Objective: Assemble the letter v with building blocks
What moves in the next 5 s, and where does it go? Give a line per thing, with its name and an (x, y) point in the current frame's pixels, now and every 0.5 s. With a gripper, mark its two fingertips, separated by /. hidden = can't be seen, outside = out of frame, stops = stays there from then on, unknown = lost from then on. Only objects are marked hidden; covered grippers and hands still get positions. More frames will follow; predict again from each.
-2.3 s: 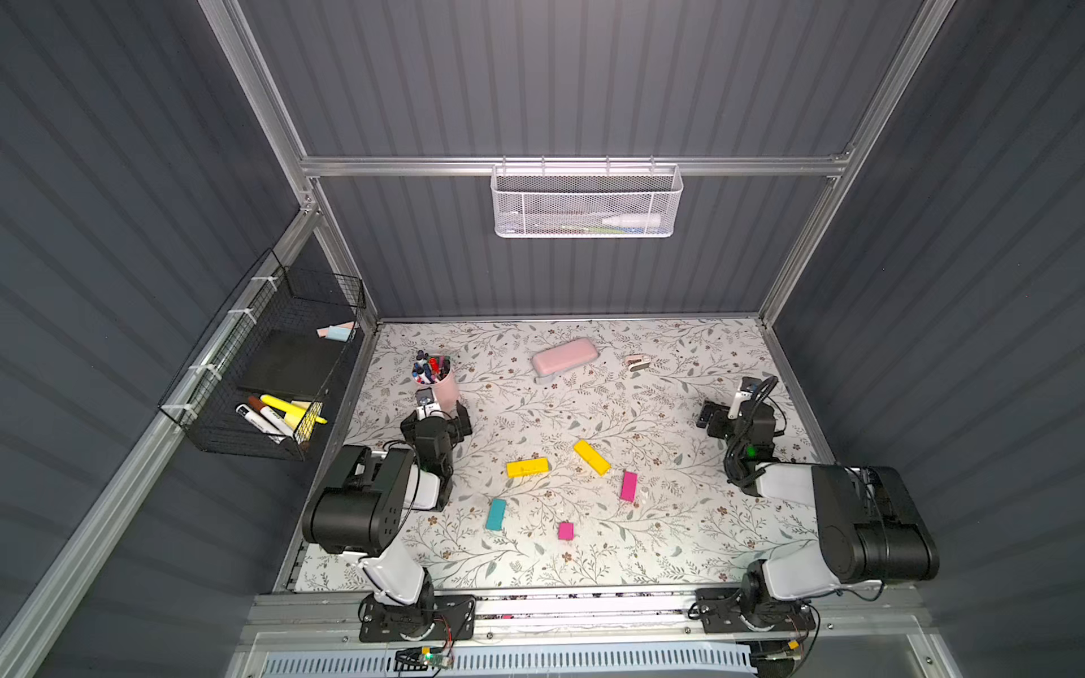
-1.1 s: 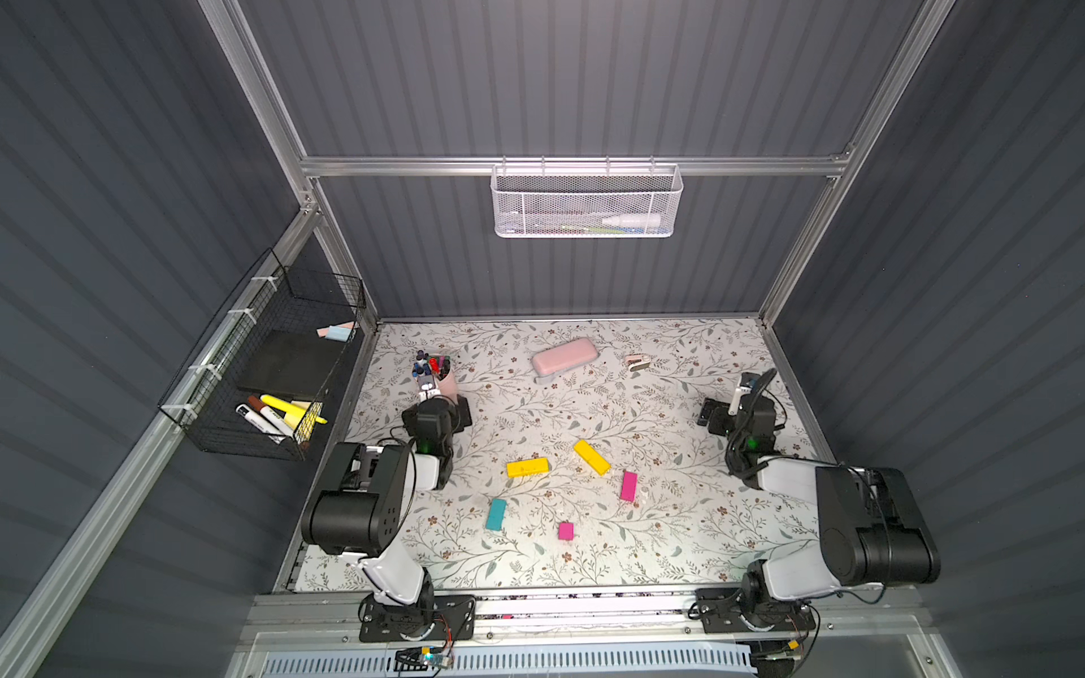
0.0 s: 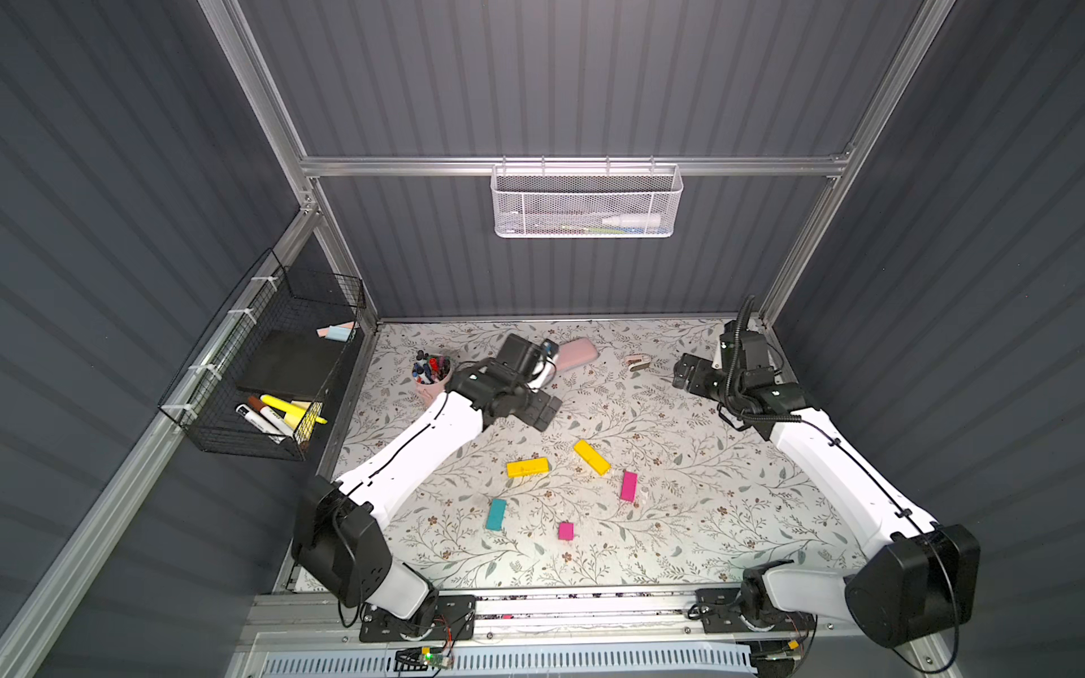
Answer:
long yellow block: (527, 466) (527, 466) (527, 466) (527, 466) (527, 466) (527, 466) (526, 465) (527, 457) (529, 448) stops
robot's left gripper: (515, 384)/(552, 409) (528, 432)/(558, 464) (511, 455)/(540, 482) (512, 452)/(541, 477) (514, 458)/(537, 479) (515, 460)/(531, 476) (519, 463)/(527, 471) (515, 460)/(525, 466) (521, 447)/(532, 452) (531, 440)/(542, 440) (526, 446)/(537, 442)
robot's right gripper: (675, 366)/(716, 379) (673, 400)/(711, 419) (673, 421)/(711, 439) (673, 422)/(711, 441) (674, 422)/(712, 441) (677, 422)/(716, 441) (683, 423)/(723, 441) (685, 423)/(726, 441) (684, 422)/(725, 440) stops

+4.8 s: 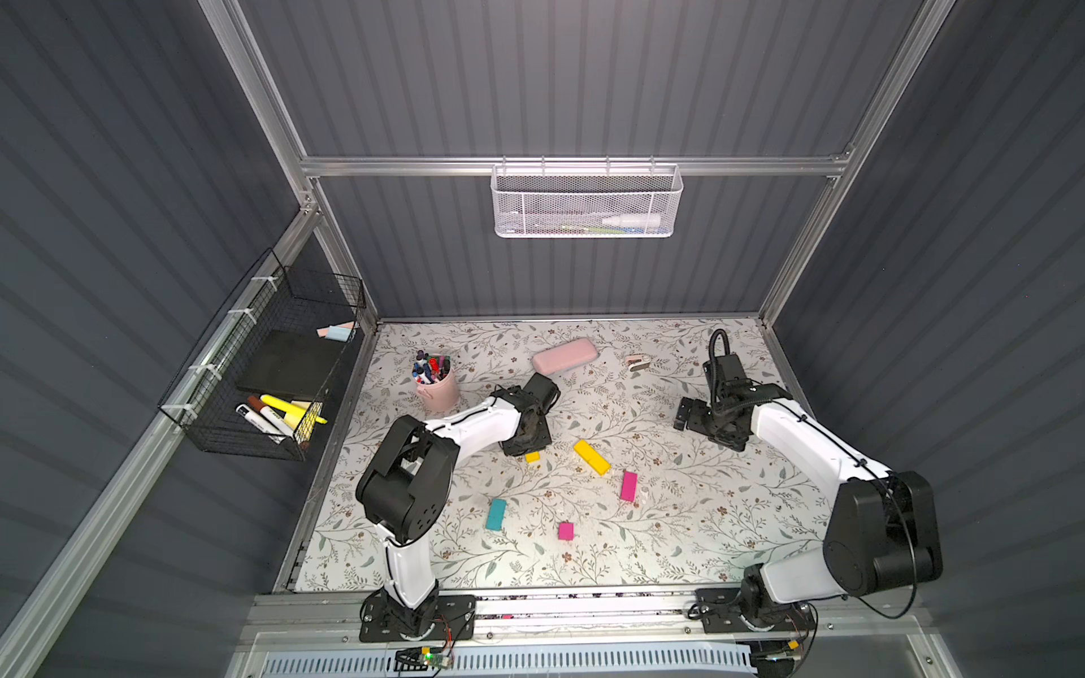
robot's left gripper: (524, 447)/(536, 444) (528, 446)/(538, 442) (528, 447)/(539, 442) (519, 450)/(542, 441) (500, 429)/(541, 419) (476, 488)/(522, 485) (473, 516)/(518, 511) (473, 523)/(515, 516) (480, 521)/(513, 516) (493, 517)/(508, 514) (494, 516)/(507, 514)

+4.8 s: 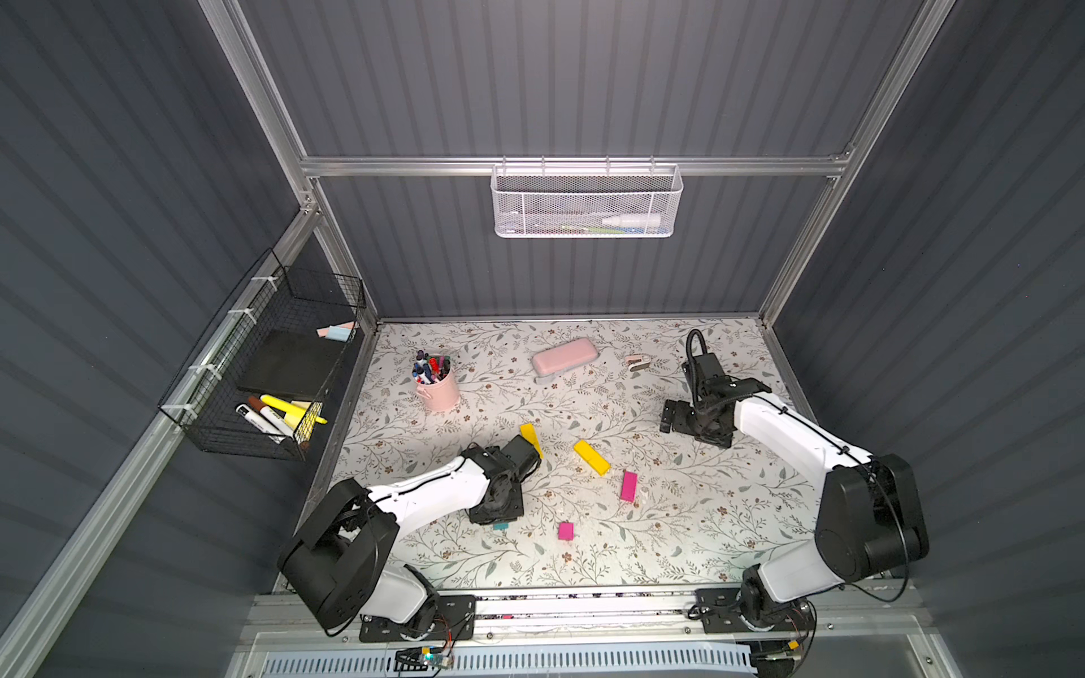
teal block: (498, 514) (504, 507) (526, 488) (539, 483) (543, 482) (546, 481) (546, 479) (546, 478) stops
robot's left gripper: (494, 516)/(507, 514) (498, 509)/(511, 507) (523, 491)/(535, 488) (534, 488)/(547, 485) (540, 485)/(552, 482) (541, 485)/(553, 481) (541, 482)/(552, 478) (539, 482)/(551, 477) (534, 478)/(546, 474) stops

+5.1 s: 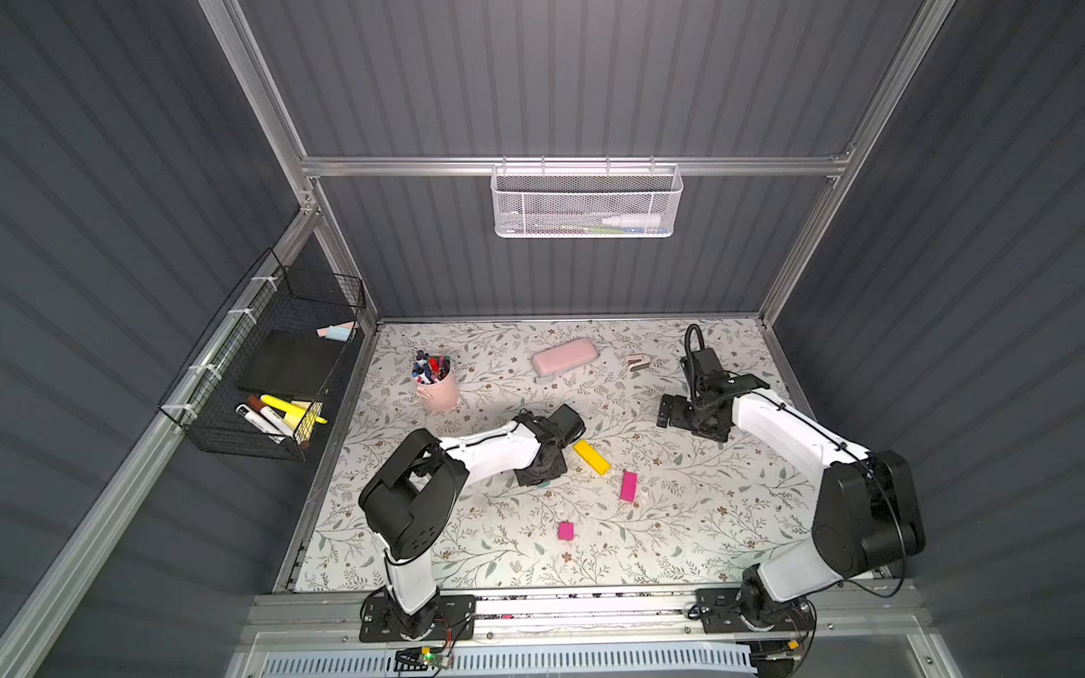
robot's left gripper: (533, 475)/(545, 472) (533, 475)/(545, 471) (533, 474)/(545, 471) (530, 473)/(545, 469) (524, 473)/(549, 466) (506, 467)/(550, 458) (529, 503)/(576, 509) (551, 525)/(592, 536) (553, 531)/(587, 539) (554, 532)/(579, 538) (557, 533)/(573, 536)

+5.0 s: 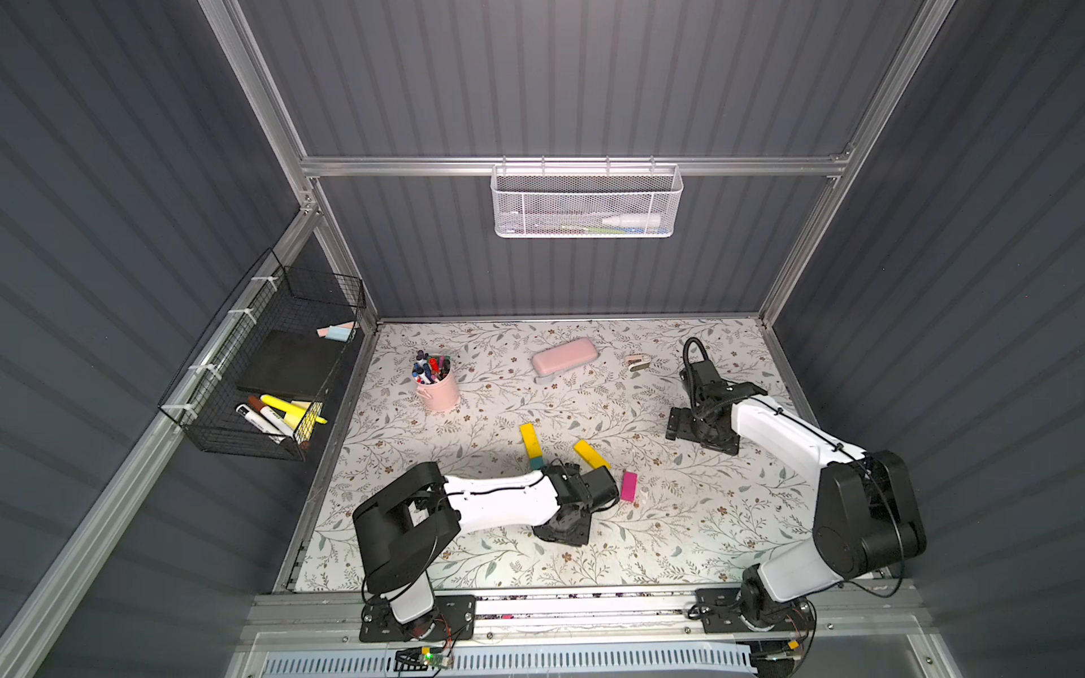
robot's left gripper: (557, 533)/(573, 536) (550, 518)/(564, 518) (538, 511)/(552, 508) (540, 506)/(553, 503) (542, 499)/(555, 496) (540, 501)/(553, 497) (536, 502)/(549, 499) (539, 498)/(552, 495) (537, 496)/(551, 493) (536, 495)/(554, 491) (527, 495)/(558, 488)

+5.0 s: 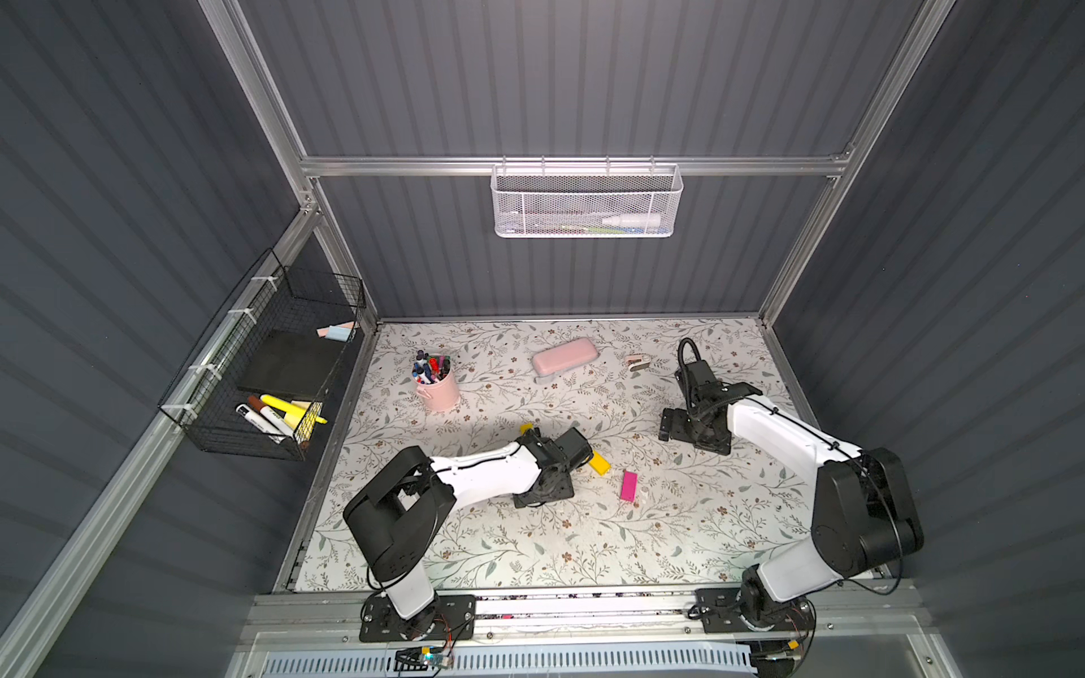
robot's left gripper: (526, 494)/(558, 488) (517, 447)/(562, 439) (449, 397)/(493, 382) (437, 397)/(476, 378) stops
robot's right gripper: (665, 435)/(707, 445) (613, 460)/(656, 462) (610, 477)/(654, 480) (602, 471)/(646, 469) (584, 462)/(620, 453) (584, 461)/(609, 453) (587, 461)/(607, 455) (593, 457)/(604, 454) (588, 442)/(600, 439) (591, 445)/(622, 440) (618, 487)/(656, 486)

